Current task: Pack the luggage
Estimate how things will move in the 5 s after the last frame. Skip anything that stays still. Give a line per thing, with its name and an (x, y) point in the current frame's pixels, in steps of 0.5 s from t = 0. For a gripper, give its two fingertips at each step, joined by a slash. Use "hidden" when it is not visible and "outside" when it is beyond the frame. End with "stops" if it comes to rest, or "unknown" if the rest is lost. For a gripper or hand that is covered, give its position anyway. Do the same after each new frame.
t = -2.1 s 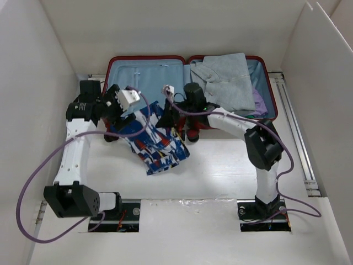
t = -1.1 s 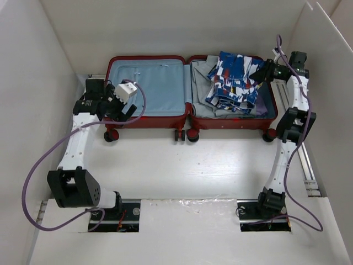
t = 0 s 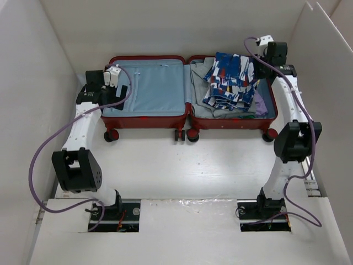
blue patterned folded garment: (232, 82) (232, 82) (232, 82) (232, 83) (225, 89) (202, 97) hidden hidden hidden hidden hidden
red hard-shell suitcase: (188, 93) (188, 93) (188, 93) (188, 93) (178, 91) (174, 92) (180, 97) (187, 104) (187, 104) (186, 103) (184, 101)
robot's left gripper: (101, 98)/(122, 104) (93, 102)/(113, 104) (99, 106)/(112, 106) (108, 105)/(110, 105) (98, 85)/(100, 85) (119, 43)/(124, 47) (235, 105)/(240, 121) (176, 77)/(192, 104) (124, 118)/(136, 137) (127, 115)/(134, 121) (137, 123)/(144, 134)
robot's right gripper: (257, 72)/(263, 71) (246, 77)/(246, 77) (265, 91)/(279, 90) (266, 106)/(268, 106) (262, 114)/(262, 114) (227, 131)/(228, 131) (253, 114)/(272, 119) (250, 135)/(270, 139) (227, 138)/(244, 139) (223, 134)/(238, 135) (225, 107)/(238, 107)

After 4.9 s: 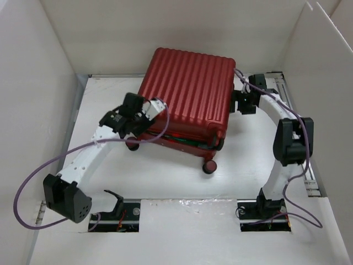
red hard-shell suitcase: (185, 102) (178, 100) (174, 99) (174, 99) (174, 99) (174, 97) (177, 96) (174, 103) (158, 114) (153, 120) (151, 122)
robot's left gripper: (134, 119)/(141, 129) (199, 149)/(198, 158) (204, 136)/(195, 160) (162, 148)/(143, 162) (166, 136)/(148, 149) (159, 137)/(150, 142) (175, 134)/(168, 144) (197, 147)/(193, 159) (210, 159)/(208, 169) (219, 142)/(219, 166) (207, 141)/(207, 163)
robot's right gripper: (226, 112)/(240, 113) (214, 83)/(225, 79) (240, 95)/(255, 91) (235, 124)/(251, 120) (226, 136)/(241, 131) (225, 137)/(240, 133) (237, 137)/(251, 139) (231, 128)/(237, 130) (206, 112)/(208, 113) (211, 119)/(222, 117) (224, 139)/(238, 136)

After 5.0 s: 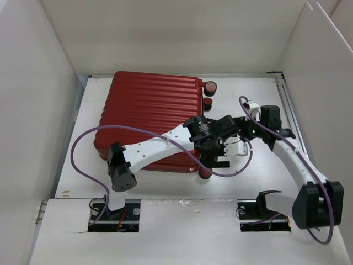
red hard-shell suitcase: (151, 122) (150, 121) (149, 117) stops
robot's left gripper: (208, 141)/(208, 165) (208, 148)/(208, 158) (210, 125)/(213, 134) (211, 124)/(214, 132) (212, 126)/(216, 135) (214, 131)/(217, 140) (213, 129)/(216, 139) (213, 129)/(216, 138) (212, 127)/(215, 137) (211, 125)/(214, 134) (213, 131)/(216, 140)
robot's right gripper: (223, 137)/(237, 133) (223, 151)/(224, 150) (200, 167)/(211, 156) (192, 153)/(204, 146) (200, 152)/(200, 152) (189, 164)/(199, 158) (194, 159)/(200, 156) (198, 157)/(199, 156) (193, 157)/(203, 153) (198, 153)/(198, 152) (198, 160)/(211, 154)

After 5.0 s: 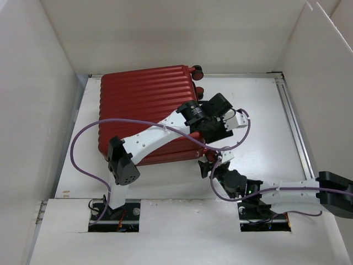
robot's right gripper: (198, 160)/(211, 154) (193, 156)/(204, 151) (197, 151)/(201, 150) (195, 152)/(199, 150) (196, 153)/(197, 153) (196, 155)/(197, 154) (198, 153)/(198, 153) (206, 149)/(206, 149) (211, 143)/(211, 143) (212, 143)/(212, 143) (208, 133)/(208, 133)

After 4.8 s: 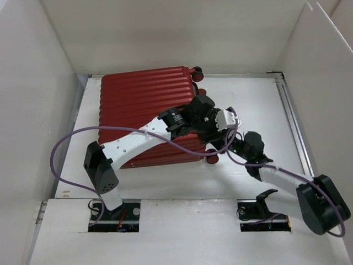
red hard-shell suitcase: (150, 118) (145, 122) (140, 123) (137, 121) (137, 121) (136, 121) (138, 117) (150, 100) (165, 92) (170, 94) (170, 94)
robot's left gripper: (215, 129)/(217, 139) (205, 148)/(205, 158) (194, 160)/(190, 171) (189, 159)/(185, 169) (170, 114)/(180, 140) (73, 124)/(75, 124) (75, 162)/(77, 162) (88, 102)/(89, 102) (146, 72)/(153, 79) (160, 131)/(165, 154) (163, 132)/(174, 150)
robot's right gripper: (209, 137)/(209, 137) (202, 118)/(202, 118) (202, 100)/(202, 100) (196, 96)/(196, 96) (193, 95)/(193, 95) (192, 94)/(192, 94) (192, 93)/(192, 93) (200, 100)/(200, 100) (189, 141)/(189, 141) (184, 146)/(184, 146) (184, 146)/(184, 146)

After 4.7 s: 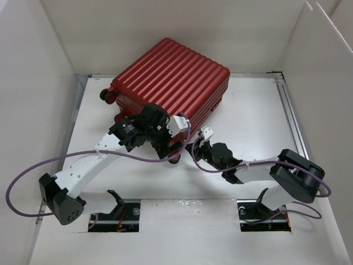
red hard-shell suitcase: (170, 94) (170, 94) (169, 94) (169, 94) (168, 93) (160, 103) (145, 110) (135, 113) (136, 111) stops
robot's left gripper: (163, 132)/(172, 152) (164, 138)/(171, 146) (164, 138)/(170, 145) (162, 138)/(168, 146) (163, 135)/(170, 146) (140, 95)/(159, 111) (145, 109)/(161, 126) (148, 105)/(163, 121) (150, 101)/(165, 116) (178, 100)/(188, 115) (198, 122)/(210, 135)
robot's right gripper: (184, 146)/(184, 146) (185, 145)/(185, 145) (212, 118)/(212, 118) (229, 88)/(229, 88) (219, 82)/(219, 82) (213, 120)/(213, 120) (179, 155)/(179, 155) (194, 124)/(194, 124) (197, 89)/(197, 89) (194, 84)/(194, 84) (200, 79)/(200, 79)

